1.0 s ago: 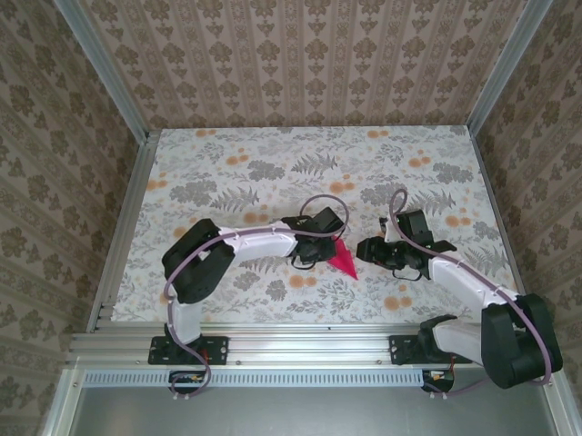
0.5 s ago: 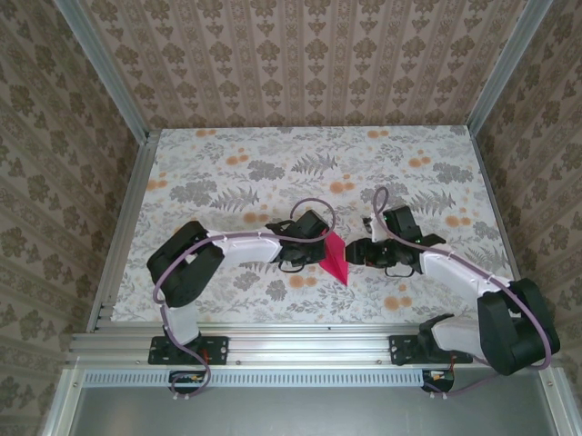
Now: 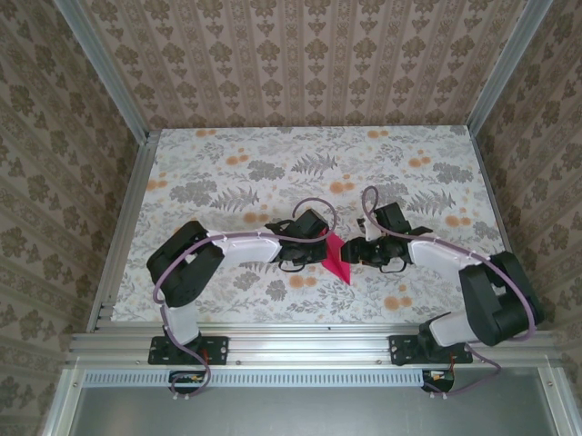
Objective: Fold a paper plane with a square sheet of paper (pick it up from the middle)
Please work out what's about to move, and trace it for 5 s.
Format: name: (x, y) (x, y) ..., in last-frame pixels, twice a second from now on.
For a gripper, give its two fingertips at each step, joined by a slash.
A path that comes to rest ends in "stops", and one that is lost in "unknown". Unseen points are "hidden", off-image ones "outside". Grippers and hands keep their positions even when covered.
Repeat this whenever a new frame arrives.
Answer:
red folded paper plane: (334, 254) (333, 254) (332, 253) (333, 253) (333, 252) (337, 226) stops
robot's left gripper: (320, 254)/(320, 254) (319, 253)/(319, 253) (320, 252)/(320, 252) (320, 253)/(321, 253) (321, 254)/(321, 254) (302, 245)/(315, 242) (257, 257)/(274, 251) (241, 263)/(259, 255) (241, 266)/(260, 257) (241, 252)/(266, 244) (192, 224)/(224, 211)
robot's right gripper: (340, 257)/(353, 260) (334, 258)/(344, 259) (328, 266)/(341, 264) (333, 264)/(343, 262) (336, 262)/(339, 262) (344, 242)/(344, 242) (341, 231)/(341, 231) (340, 236)/(341, 236) (339, 232)/(342, 232) (353, 194)/(376, 193) (413, 213)/(448, 221)

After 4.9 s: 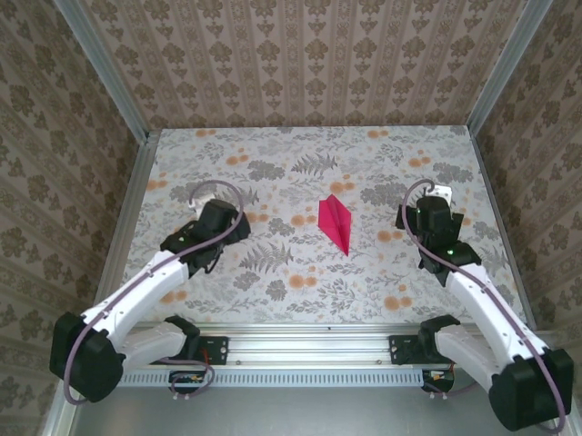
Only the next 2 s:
robot's left gripper: (206, 232)/(238, 221) (163, 221)/(196, 210) (161, 219)/(194, 212) (177, 209)/(209, 209) (170, 207)/(202, 205)
robot's right gripper: (407, 208)/(444, 214) (405, 206)/(437, 212) (395, 204)/(426, 207) (396, 199)/(428, 203) (396, 199)/(427, 203)

